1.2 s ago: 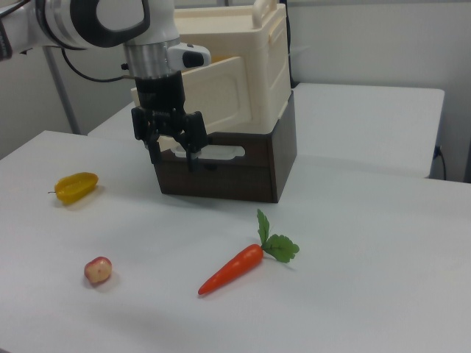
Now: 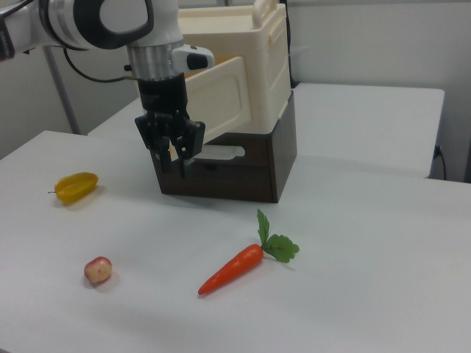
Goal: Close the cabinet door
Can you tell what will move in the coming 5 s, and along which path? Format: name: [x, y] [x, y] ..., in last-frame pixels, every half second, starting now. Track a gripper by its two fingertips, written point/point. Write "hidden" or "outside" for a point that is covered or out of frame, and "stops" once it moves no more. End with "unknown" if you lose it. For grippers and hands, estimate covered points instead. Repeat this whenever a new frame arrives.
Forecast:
cream cabinet door: [201, 106] [201, 106] [200, 106] [200, 102] [198, 97] [197, 92] [198, 89] stops
black robot gripper: [167, 173]/[183, 177] [172, 163]/[182, 166] [176, 154]/[182, 155] [174, 141]/[178, 141] [168, 126]/[172, 126] [162, 111]/[166, 110] [163, 105]/[167, 104] [163, 99]/[167, 98] [161, 98]/[165, 98] [154, 123]/[157, 123] [149, 141]/[165, 145]

